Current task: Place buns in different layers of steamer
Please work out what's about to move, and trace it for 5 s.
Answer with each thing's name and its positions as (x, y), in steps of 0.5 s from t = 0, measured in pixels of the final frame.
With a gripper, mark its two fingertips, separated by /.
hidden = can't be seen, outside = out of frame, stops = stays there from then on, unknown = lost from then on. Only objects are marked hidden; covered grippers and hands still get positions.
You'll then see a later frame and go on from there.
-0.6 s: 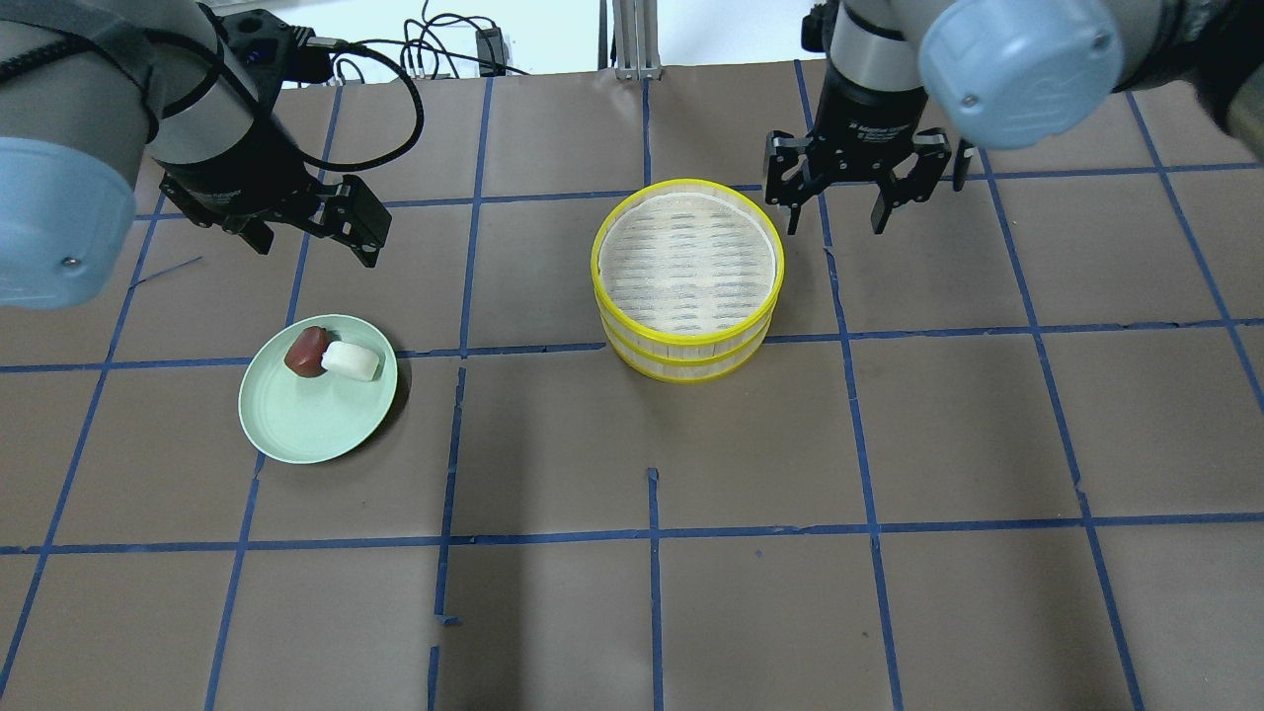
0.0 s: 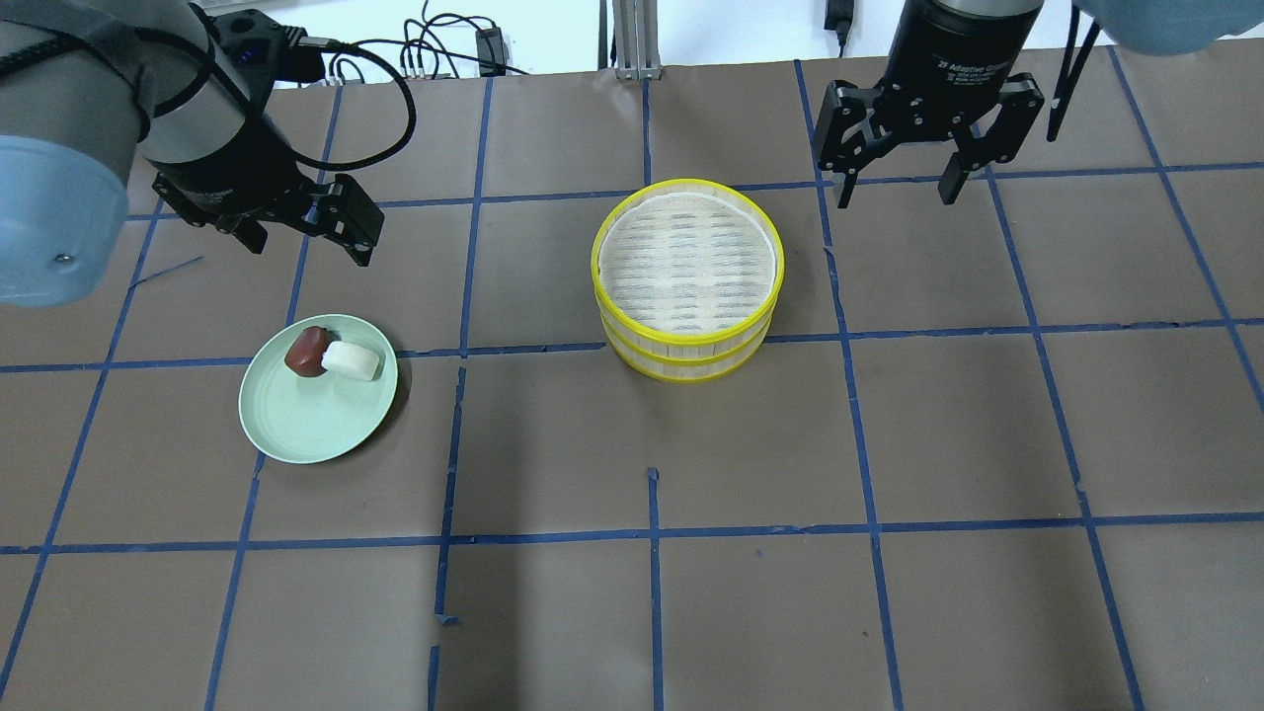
white bun: (352, 359) (352, 359) (352, 359) (352, 352) (353, 319) (353, 286) (441, 264) (563, 246) (661, 232) (659, 238) (656, 243)
yellow-rimmed steamer layer: (687, 269) (687, 269) (687, 269) (688, 268) (691, 264) (694, 260) (755, 254) (839, 247) (895, 240) (840, 234) (785, 229)
robot's left gripper: (269, 247)/(365, 258) (236, 271)/(321, 282) (287, 318)/(357, 326) (314, 359)/(377, 362) (337, 358)/(359, 358) (334, 294)/(337, 294) (389, 251)/(392, 250) (569, 225)/(571, 224) (650, 237)/(656, 235) (599, 243)/(657, 227) (399, 222)/(473, 218)
robot's right gripper: (842, 201)/(936, 198) (814, 195)/(909, 192) (774, 235)/(853, 232) (751, 254)/(817, 250) (764, 264)/(793, 263) (781, 260)/(788, 260) (851, 220)/(858, 219) (982, 208)/(989, 206) (997, 218)/(1005, 216) (991, 215)/(999, 214) (893, 218)/(900, 218)

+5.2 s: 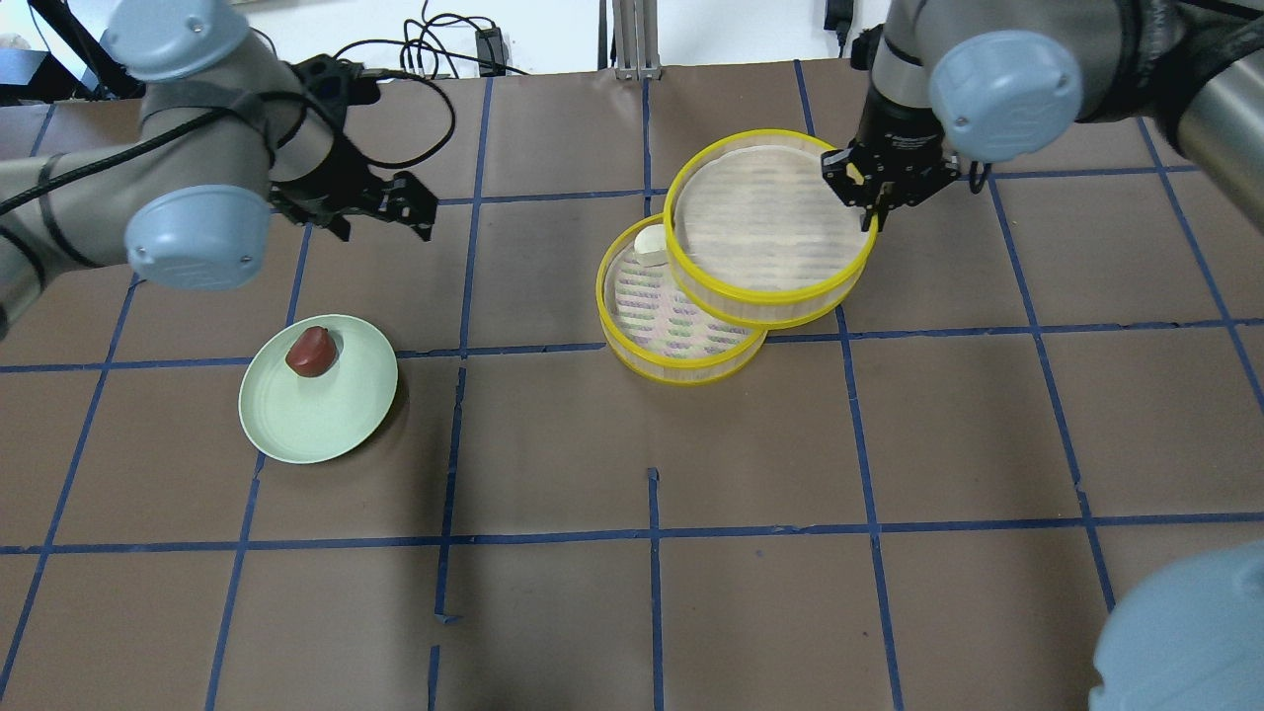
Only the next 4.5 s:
brown bun: (308, 352) (308, 352) (308, 352) (306, 343) (301, 325) (410, 261) (559, 217) (695, 223) (743, 249) (743, 249)
yellow-rimmed steamer layer: (768, 227) (734, 243) (700, 259) (684, 268) stops
robot's left gripper: (342, 241)/(416, 240) (253, 327)/(326, 329) (265, 339)/(332, 340) (291, 362)/(335, 362) (300, 342)/(315, 342) (368, 272)/(378, 270) (570, 210)/(580, 204) (676, 223)/(699, 207) (631, 223)/(702, 189) (440, 209)/(520, 193)
robot's right gripper: (858, 226)/(865, 226) (777, 252)/(784, 253) (774, 261)/(781, 262) (776, 271)/(783, 271) (768, 269)/(791, 270) (781, 213)/(862, 215) (854, 185)/(952, 184) (845, 199)/(944, 200) stops

